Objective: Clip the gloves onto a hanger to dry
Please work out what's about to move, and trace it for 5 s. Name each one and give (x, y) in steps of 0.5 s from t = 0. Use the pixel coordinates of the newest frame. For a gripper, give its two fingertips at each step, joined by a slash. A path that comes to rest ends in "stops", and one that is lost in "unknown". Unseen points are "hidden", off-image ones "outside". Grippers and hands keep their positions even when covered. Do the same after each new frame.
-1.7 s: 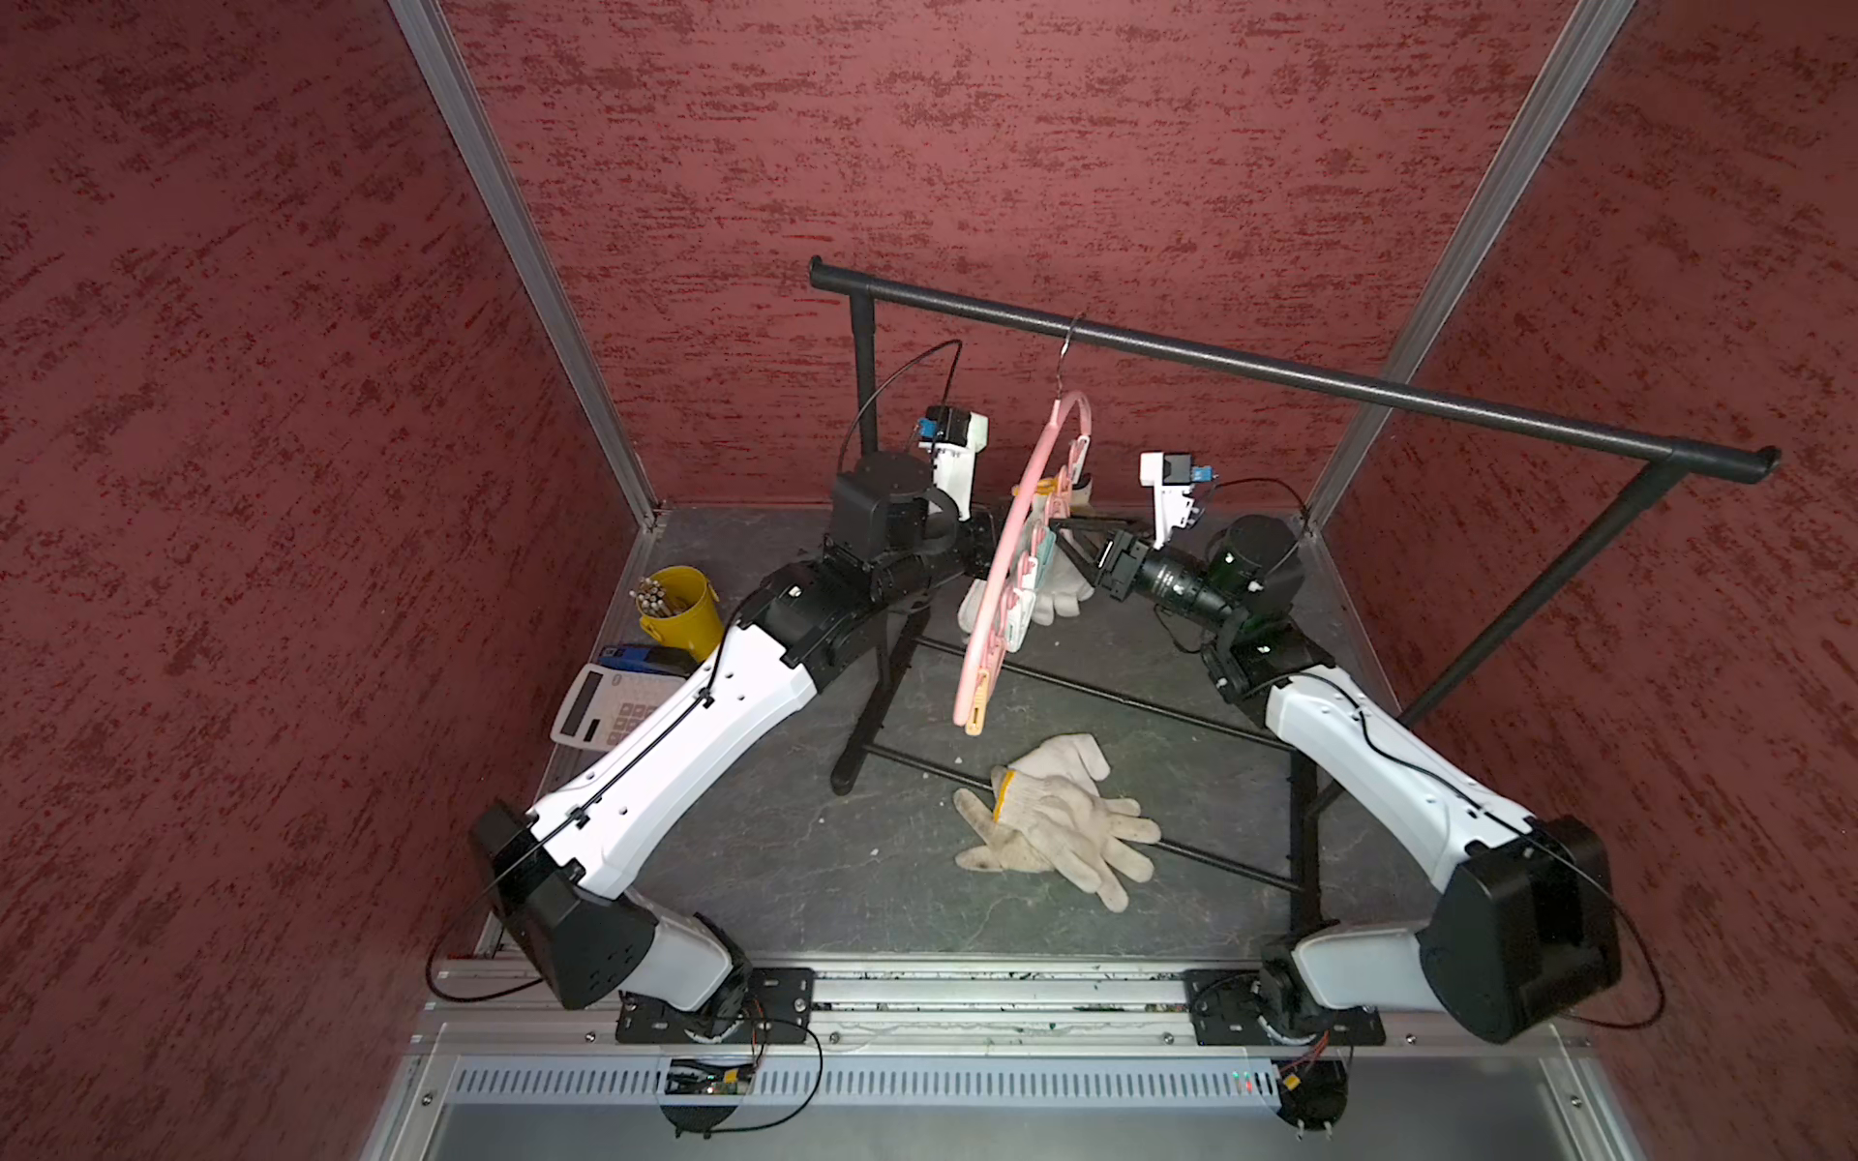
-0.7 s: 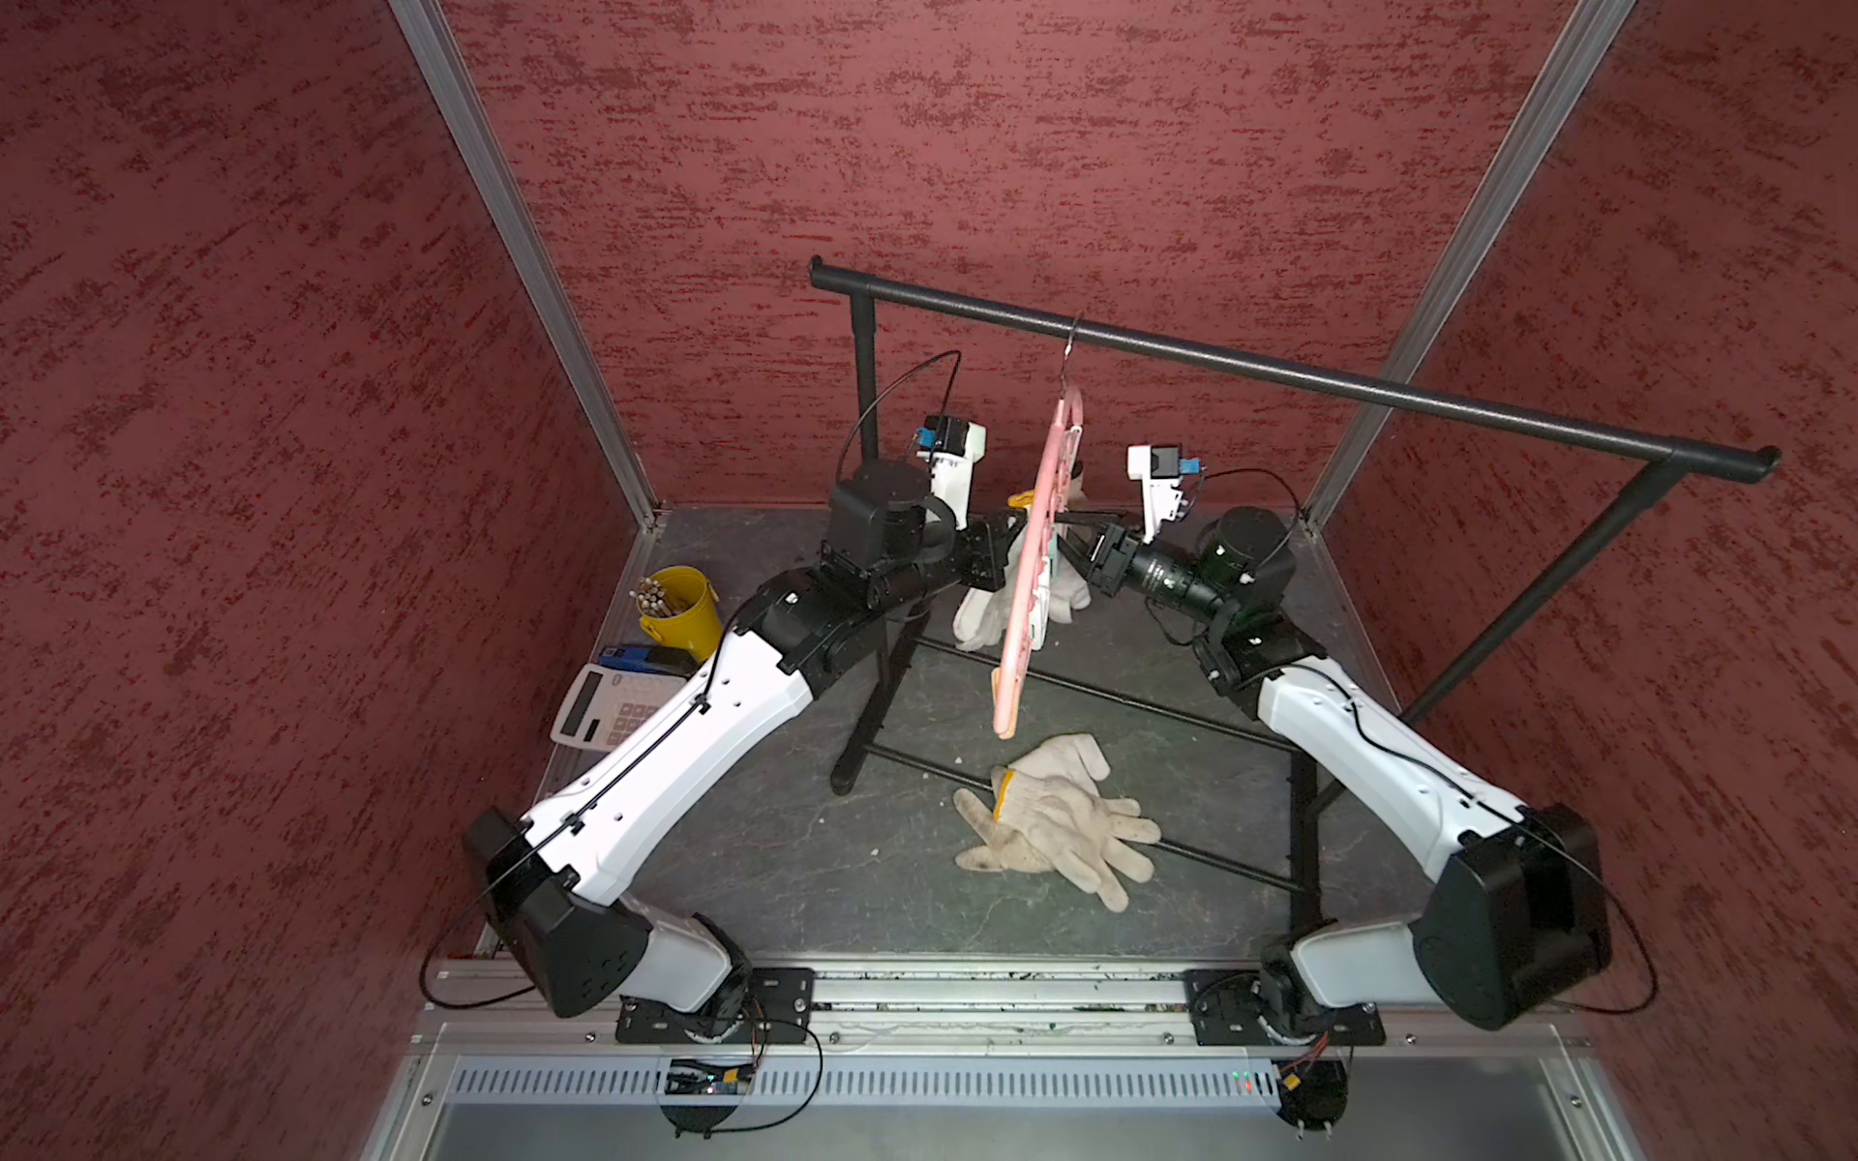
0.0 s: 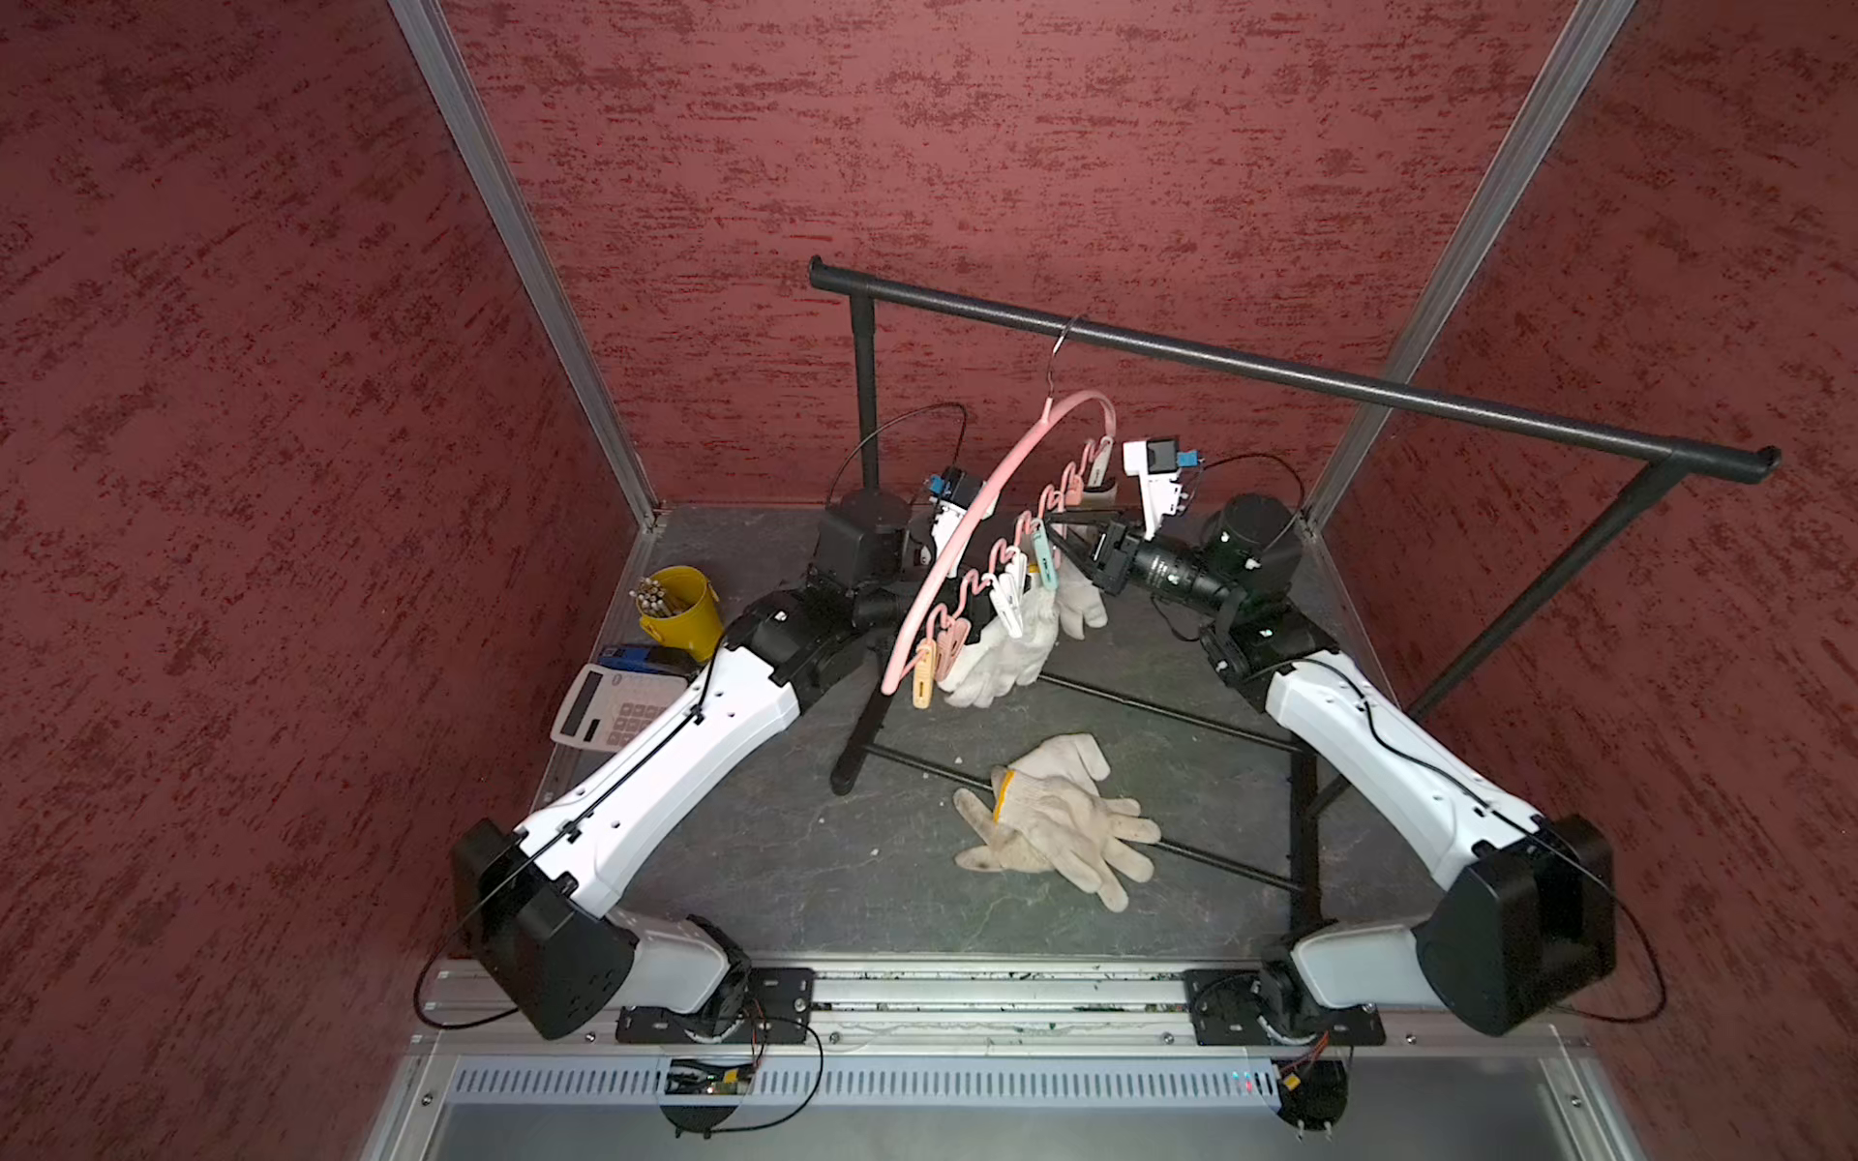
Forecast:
pink clip hanger: (1002, 534) (1021, 546) (1039, 557) (1060, 562) (1121, 569) (1125, 570) (1128, 572) (1136, 568) (1145, 563) stops
white glove with yellow cuff: (1065, 580) (1060, 582) (1054, 583) (1056, 579) (1039, 586) (1042, 585) (1045, 584) (1041, 588) stops
beige work glove: (1080, 534) (1065, 528) (1051, 522) (1040, 519) (1028, 517) (1024, 515) (1020, 514) (1017, 516) (1015, 519) (1014, 522) (1007, 533)

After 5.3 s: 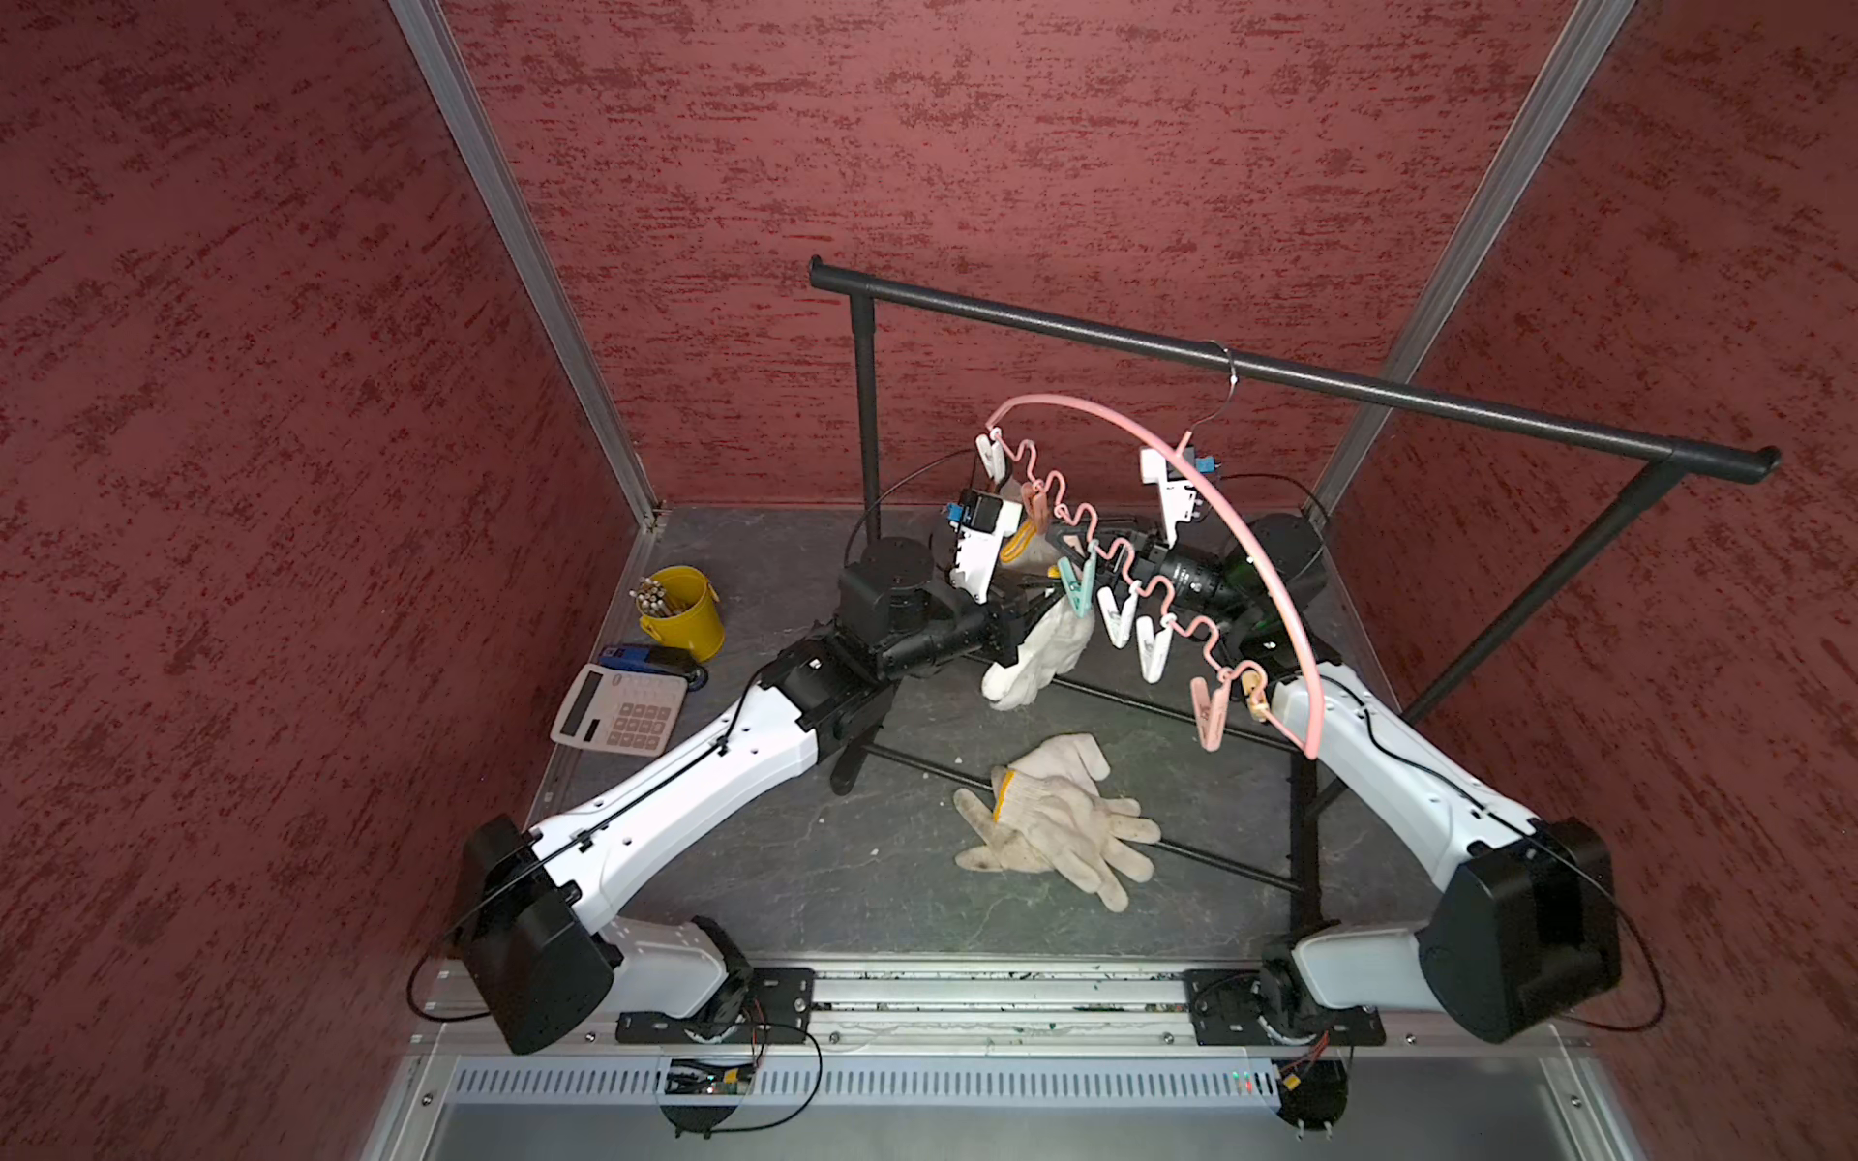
pink clip hanger: (1155, 560) (1150, 557) (1154, 558) (1166, 560) (1207, 560) (1235, 576) (1225, 598) (1247, 602) (1271, 606) (1308, 634) (1287, 612)
white glove with yellow cuff: (1039, 641) (1054, 656) (1044, 641) (1029, 620) (1025, 600) (1041, 589) (1065, 615) (1082, 614) stops
white glove with yellow cuff: (1036, 595) (1034, 589) (1035, 595) (1036, 586) (1082, 554) (1118, 578) (1089, 595) (1116, 608) (1147, 619) (1151, 630) (1163, 632)
beige work glove: (1010, 531) (972, 540) (1003, 532) (1012, 529) (1076, 489) (1110, 512) (1060, 549) (1092, 567) (1130, 575) (1145, 586) (1155, 575)
robot's left gripper: (1064, 586)/(1065, 586) (1073, 592)/(1073, 592) (1055, 574)/(1056, 574) (1050, 567)/(1050, 568) (1020, 554)/(1021, 555) (1056, 539)/(1057, 539) (1087, 562)/(1088, 563) (1100, 566)/(1101, 566) (1096, 546)/(1097, 546) stops
robot's right gripper: (1055, 526)/(1056, 522) (1055, 523)/(1056, 519) (1056, 524)/(1057, 520) (1058, 526)/(1059, 523) (1126, 489)/(1135, 485) (1146, 516)/(1159, 513) (1128, 544)/(1167, 532) (1175, 528)/(1238, 522) (1199, 543)/(1269, 559) (1238, 549)/(1311, 577) (1206, 545)/(1275, 580)

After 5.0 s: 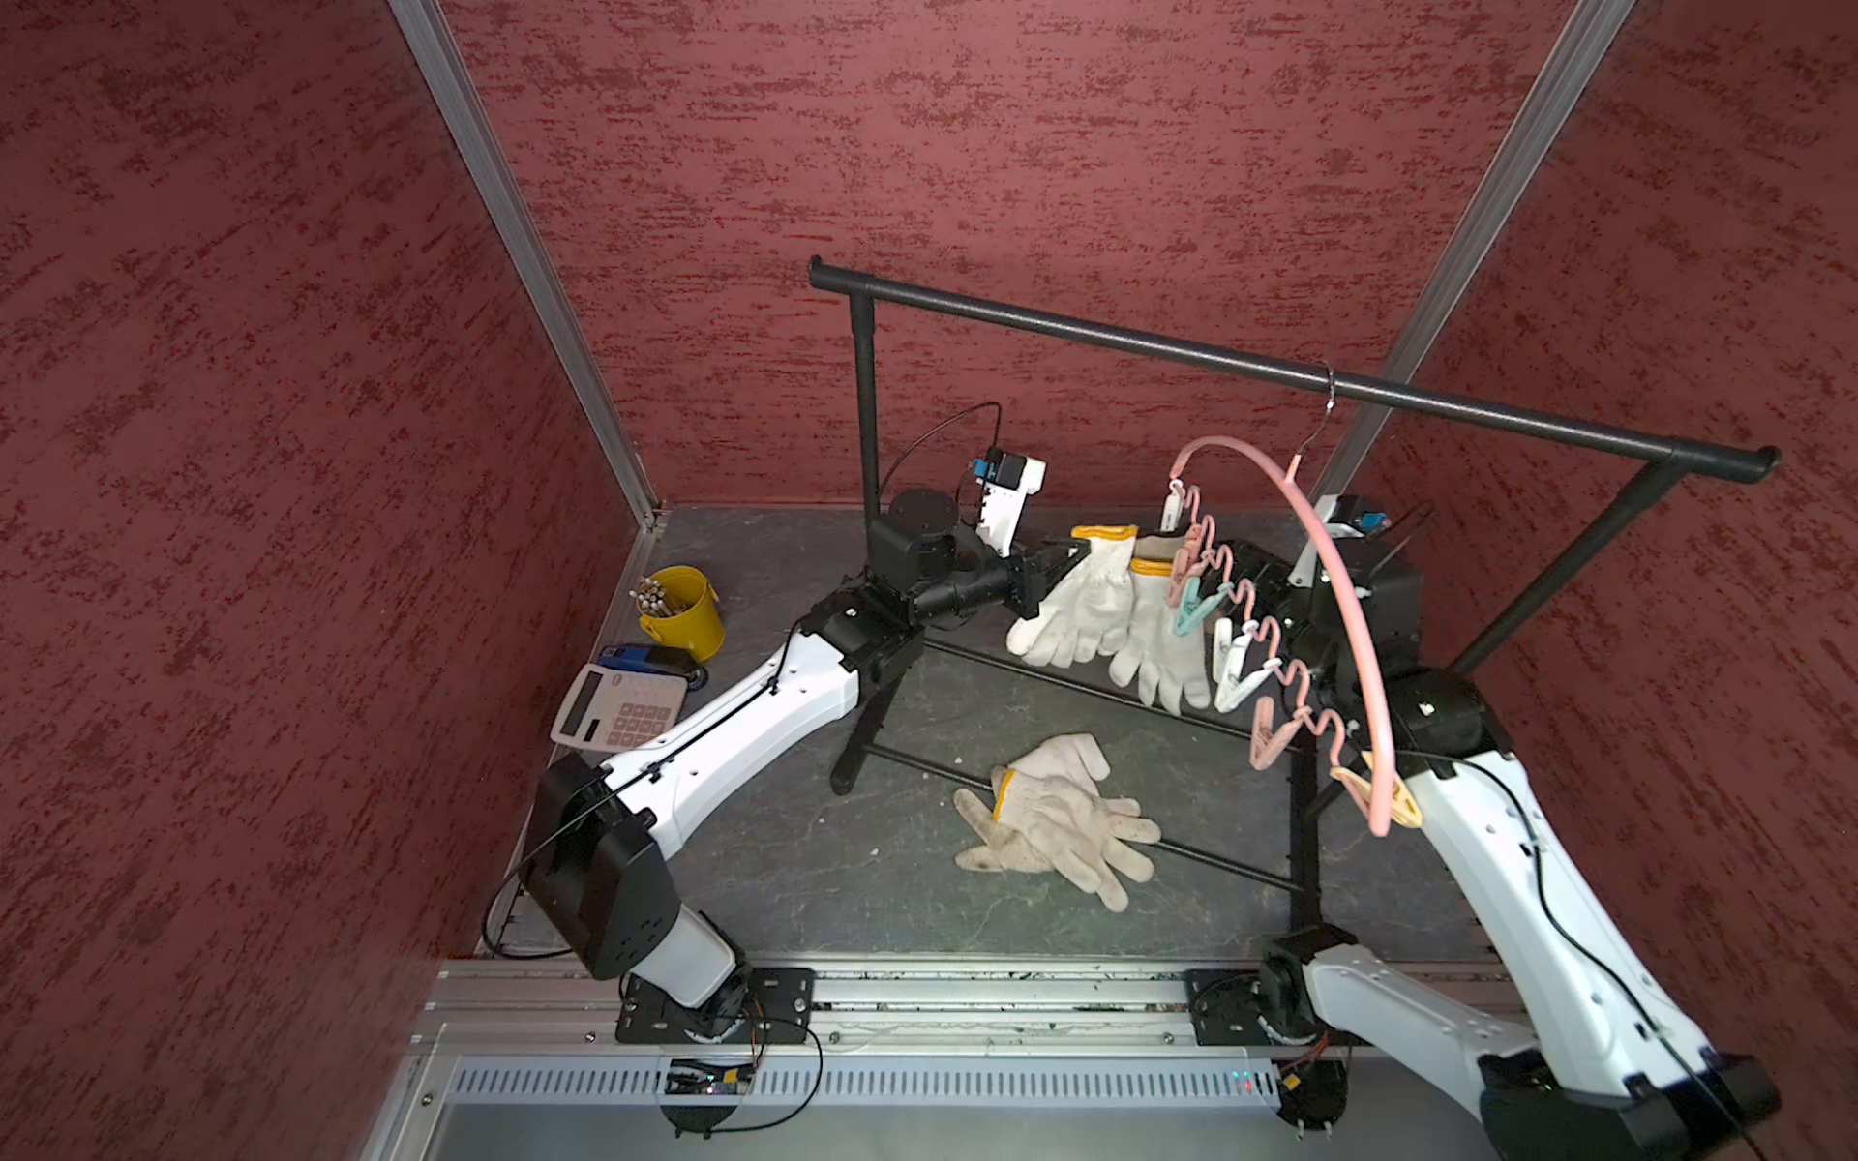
pink clip hanger: (1289, 612) (1276, 612) (1299, 626) (1269, 604) (1263, 614) (1225, 605) (1197, 583) (1179, 564) (1186, 578) (1204, 602) (1236, 607)
white glove with yellow cuff: (1077, 601) (1075, 596) (1082, 573) (1067, 551) (1056, 543) (1068, 582) (1094, 580) (1133, 586) (1173, 602) (1197, 613) (1199, 615)
white glove with yellow cuff: (1164, 636) (1153, 595) (1172, 625) (1154, 601) (1157, 614) (1151, 605) (1190, 618) (1229, 637) (1256, 660) (1235, 646) (1226, 638)
beige work glove: (1155, 578) (1157, 559) (1166, 598) (1149, 560) (1148, 576) (1170, 571) (1231, 587) (1288, 609) (1311, 623) (1275, 599) (1259, 574)
robot's left gripper: (1087, 546)/(1087, 546) (1082, 549)/(1083, 549) (1090, 518)/(1091, 519) (1071, 499)/(1072, 499) (1093, 478)/(1094, 479) (1086, 519)/(1087, 519) (1097, 509)/(1098, 509) (1152, 518)/(1153, 518) (1206, 540)/(1207, 540) (1236, 551)/(1237, 551) (1246, 550)/(1247, 550)
robot's right gripper: (1210, 544)/(1280, 580) (1225, 526)/(1288, 570) (1279, 552)/(1339, 582) (1279, 551)/(1320, 559) (1209, 579)/(1243, 587) (1166, 628)/(1188, 620) (1173, 656)/(1190, 641) (1209, 666)/(1235, 646) (1262, 651)/(1296, 642) (1254, 641)/(1285, 637) (1250, 620)/(1282, 617)

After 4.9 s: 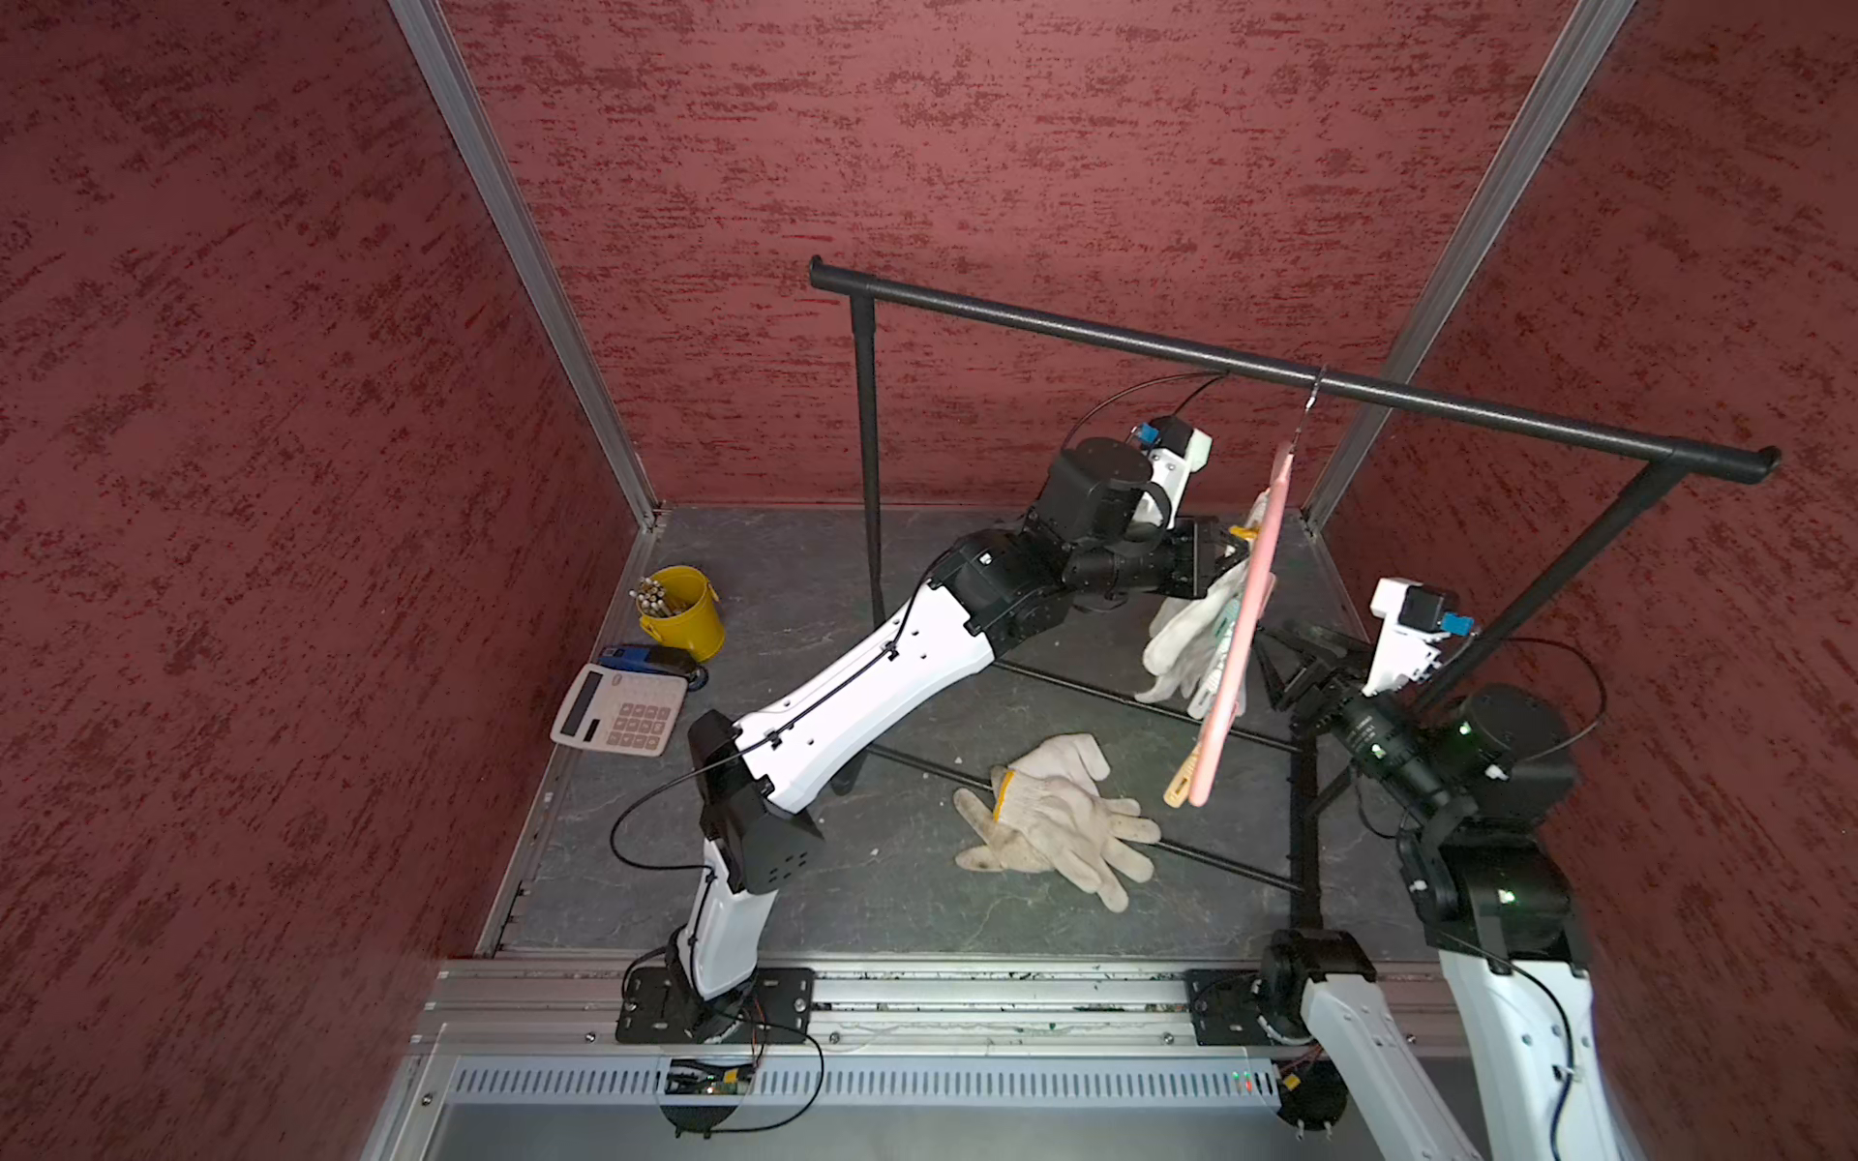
pink clip hanger: (1240, 610) (1211, 593) (1202, 589) (1204, 592) (1200, 595) (1191, 585) (1190, 580) (1190, 586) stops
white glove with yellow cuff: (1199, 615) (1201, 615) (1202, 615) (1190, 618) (1182, 618) (1177, 618) (1173, 621) (1175, 621) (1176, 621) (1170, 615) (1146, 633)
robot's left gripper: (1246, 550)/(1247, 550) (1246, 549)/(1247, 549) (1244, 552)/(1245, 553) (1240, 549)/(1241, 549) (1227, 549)/(1229, 549) (1220, 551)/(1221, 551) (1216, 554)/(1217, 554) (1215, 555)/(1216, 555) (1215, 553)/(1216, 553) (1212, 549)/(1213, 549) (1195, 567)/(1196, 567)
robot's right gripper: (1250, 623)/(1282, 621) (1254, 600)/(1285, 599) (1248, 595)/(1278, 596) (1234, 578)/(1260, 577) (1231, 572)/(1258, 566) (1227, 567)/(1246, 561) (1229, 565)/(1241, 561) (1227, 567)/(1250, 559) (1221, 561)/(1244, 553) stops

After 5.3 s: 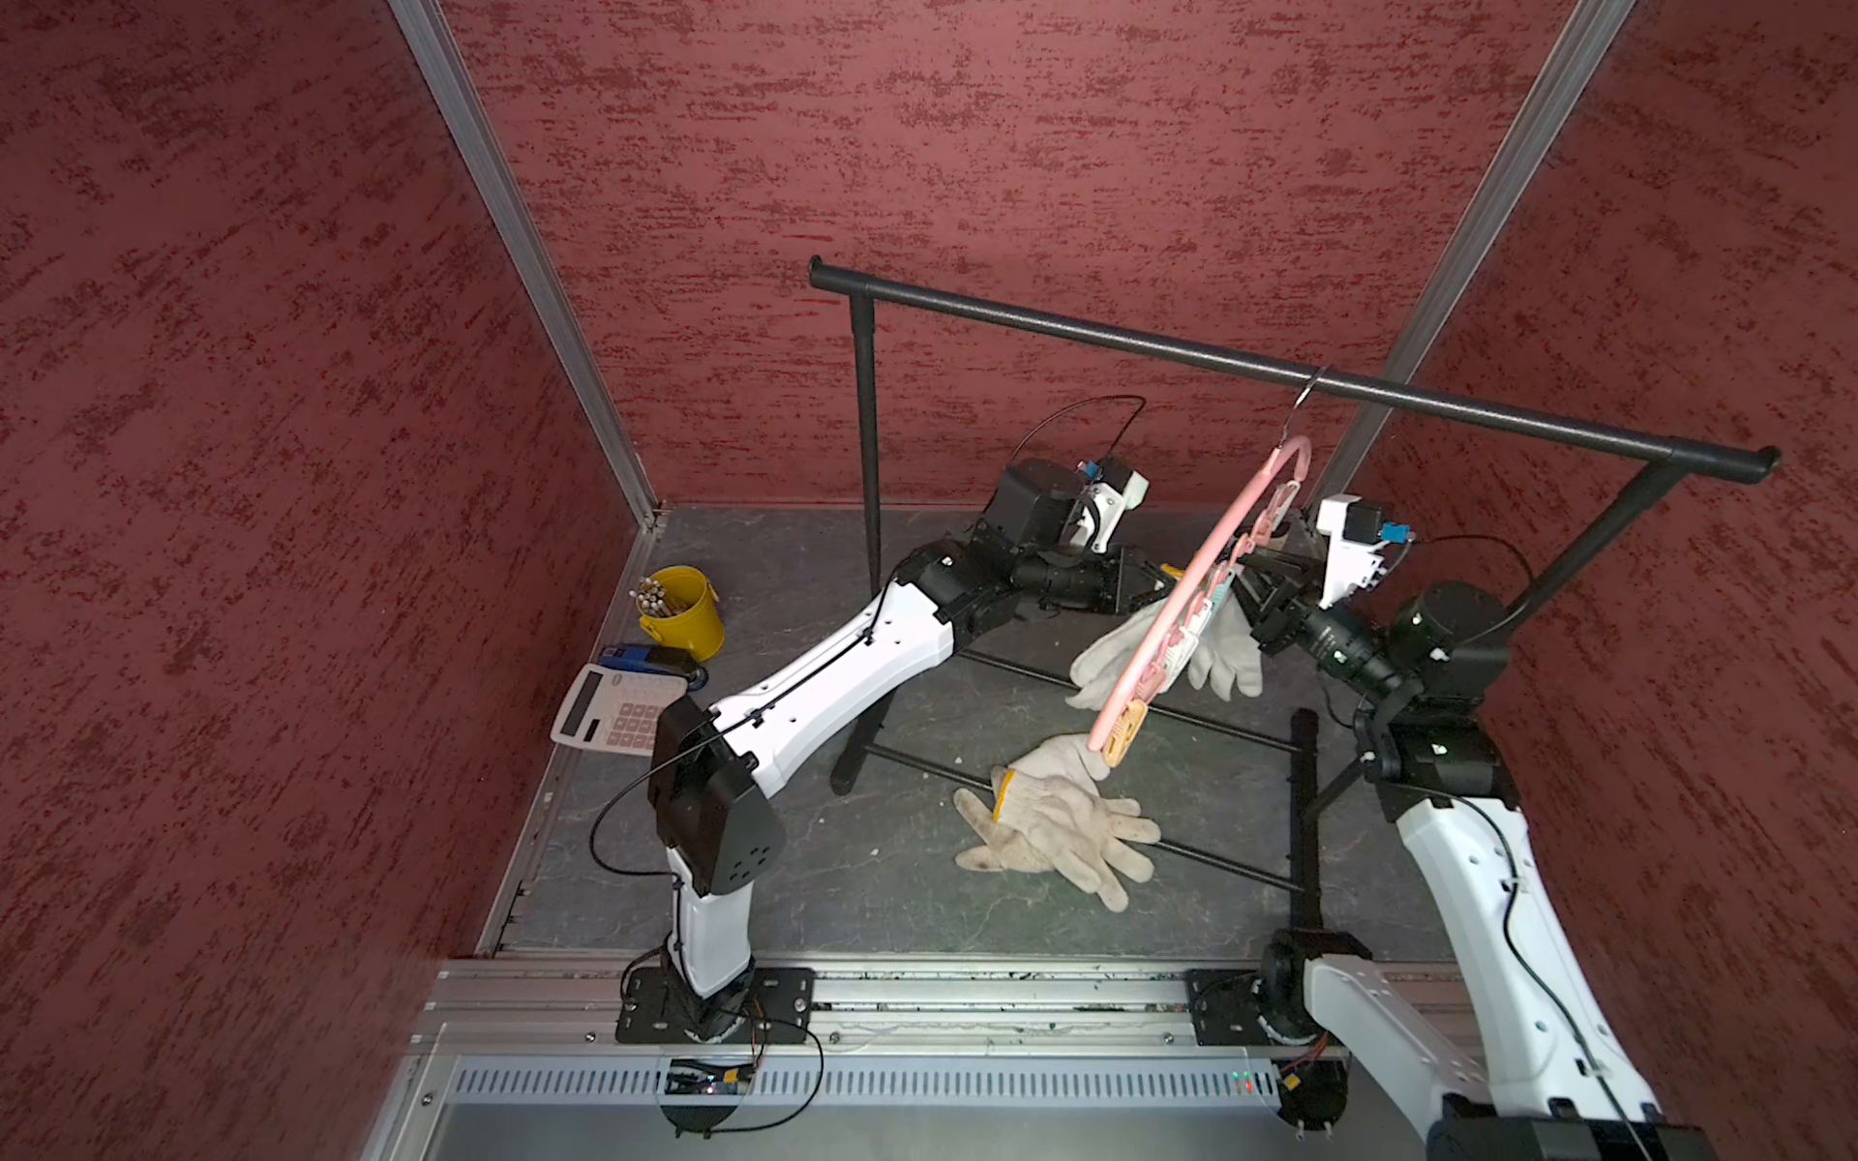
pink clip hanger: (1202, 592) (1199, 587) (1187, 579) (1168, 559) (1162, 560) (1161, 560) (1161, 562) (1157, 563) (1134, 559) stops
white glove with yellow cuff: (1132, 644) (1171, 680) (1170, 664) (1165, 664) (1165, 664) (1169, 662) (1168, 664) (1167, 663) (1160, 643) (1153, 623) (1142, 615)
white glove with yellow cuff: (1222, 630) (1224, 631) (1231, 635) (1241, 648) (1233, 646) (1236, 654) (1235, 656) (1233, 655) (1219, 637) (1205, 619) (1177, 606)
beige work glove: (1274, 578) (1279, 576) (1290, 577) (1304, 596) (1301, 585) (1303, 592) (1302, 590) (1302, 592) (1276, 592) (1250, 592) (1210, 582)
robot's left gripper: (1174, 588)/(1175, 588) (1221, 629)/(1222, 629) (1198, 613)/(1199, 613) (1205, 609)/(1205, 609) (1195, 619)/(1195, 619) (1198, 604)/(1199, 605) (1188, 613)/(1188, 613) (1188, 611)/(1188, 612) (1202, 604)/(1202, 605) (1182, 593)/(1200, 608) (1018, 560)/(1061, 572)
robot's right gripper: (1222, 551)/(1232, 547) (1222, 551)/(1230, 548) (1223, 553)/(1231, 549) (1223, 556)/(1230, 553) (1220, 558)/(1227, 554) (1221, 560)/(1227, 556) (1221, 560)/(1227, 556) (1220, 560)/(1226, 556) (1219, 565)/(1228, 559) (1210, 575)/(1250, 555) (1261, 594)/(1316, 589)

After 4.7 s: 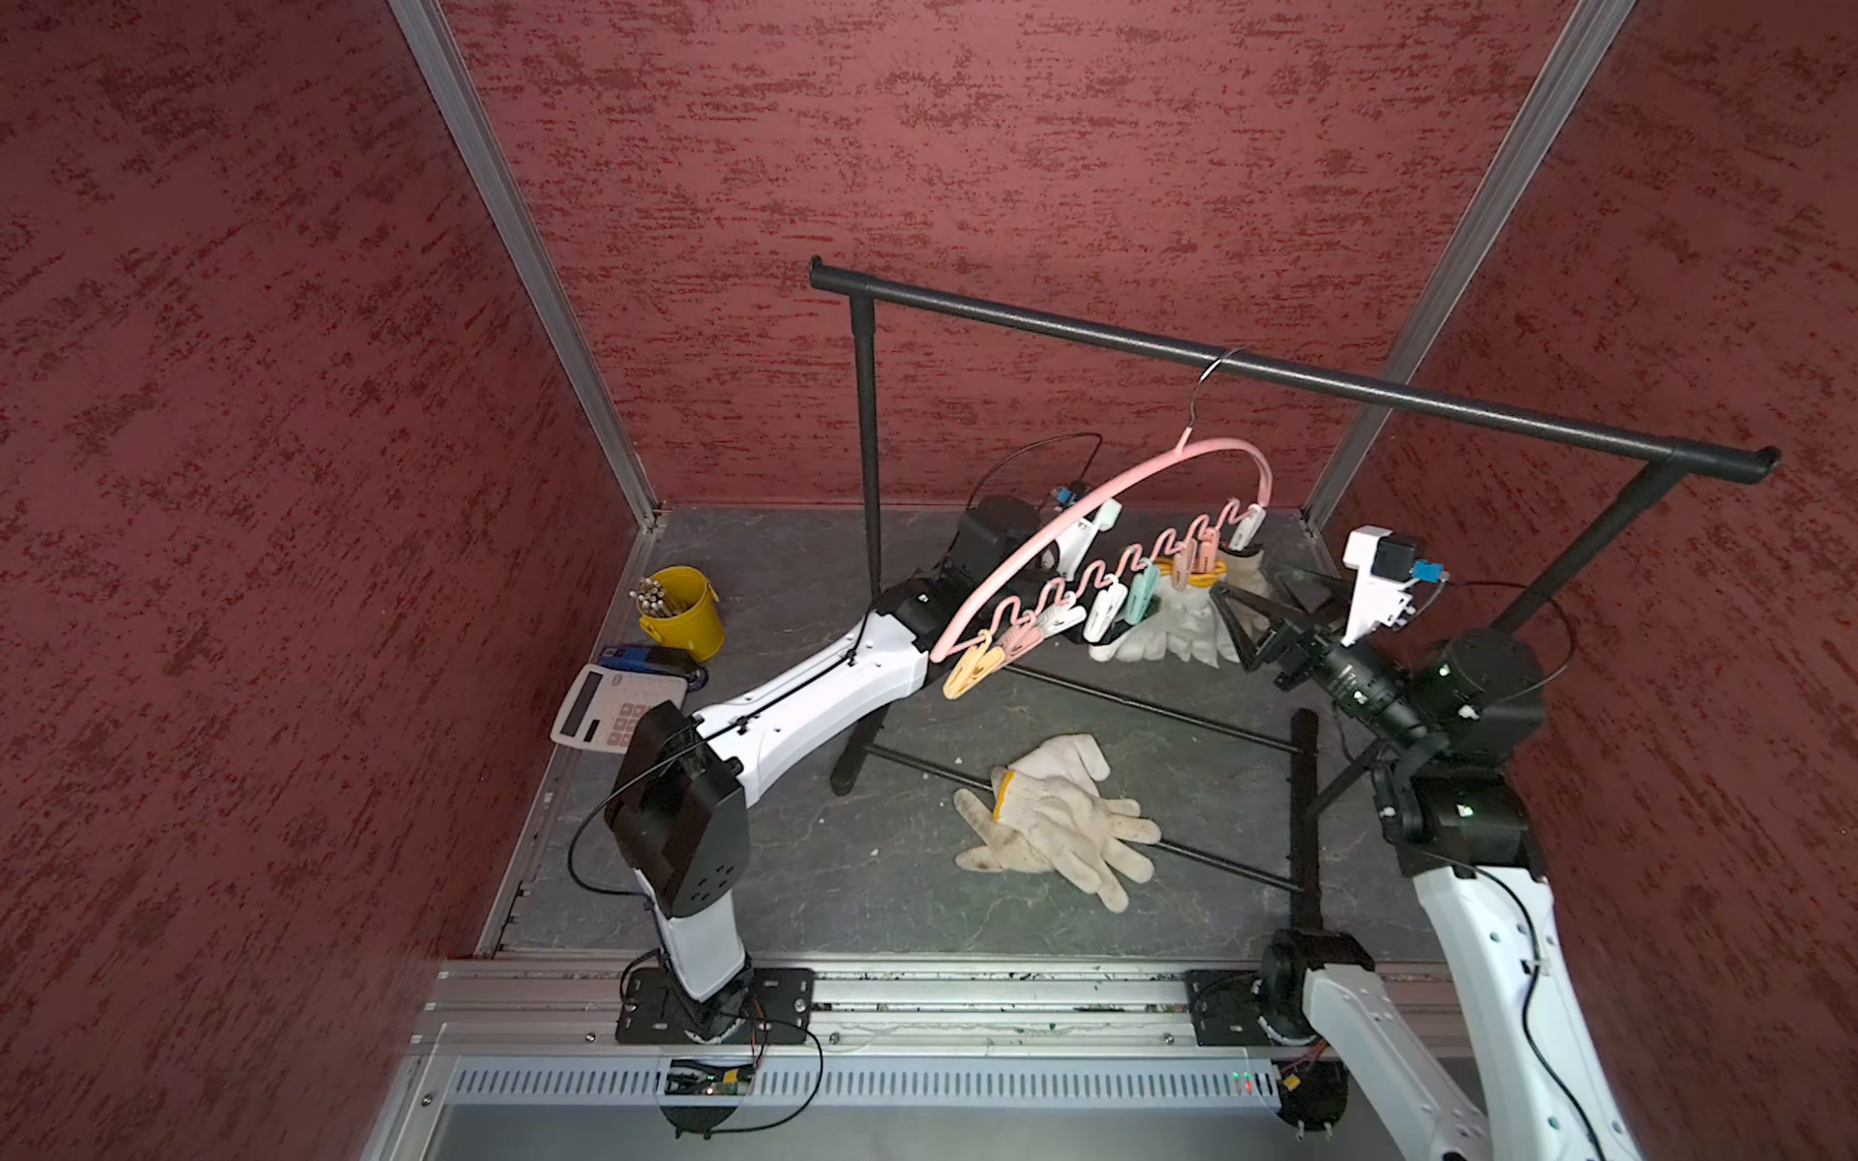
pink clip hanger: (1103, 554) (1138, 572) (1172, 589) (1190, 597) (1242, 589) (1233, 578) (1266, 583) (1234, 588) (1219, 597) (1179, 594) (1152, 589)
white glove with yellow cuff: (1150, 615) (1136, 614) (1123, 613) (1102, 631) (1123, 633) (1083, 633) (1124, 644) (1119, 635) (1126, 633) (1135, 629) (1149, 630)
white glove with yellow cuff: (1199, 612) (1162, 602) (1125, 591) (1090, 603) (1092, 611) (1051, 608) (1092, 621) (1090, 607) (1112, 609) (1119, 606) (1156, 621)
beige work glove: (1240, 592) (1191, 575) (1142, 558) (1093, 568) (1078, 583) (1013, 585) (1054, 610) (1073, 584) (1113, 573) (1133, 565) (1168, 568)
white glove with yellow cuff: (1074, 830) (1074, 830) (1074, 830) (1074, 830) (1074, 830) (1075, 830) (1086, 833) (1049, 777) (1009, 684) (1014, 625) (1036, 620)
robot's left gripper: (1124, 585)/(1157, 603) (960, 565)/(1006, 571) (927, 760)/(972, 744) (964, 884)/(991, 843) (985, 842)/(1001, 808) (1007, 821)/(1015, 803) (1019, 805)/(1020, 804) (1026, 723)/(1028, 722) (984, 640)/(985, 641) (999, 542)/(1001, 543) (1040, 570)/(1042, 571)
robot's right gripper: (1219, 584)/(1266, 566) (1275, 611)/(1319, 614) (1242, 682)/(1269, 701) (1249, 702)/(1274, 726) (1249, 701)/(1273, 725) (1247, 700)/(1270, 724) (1246, 700)/(1270, 724) (1242, 695)/(1267, 722) (1252, 656)/(1287, 675) (1210, 635)/(1232, 633) (1206, 621)/(1221, 614)

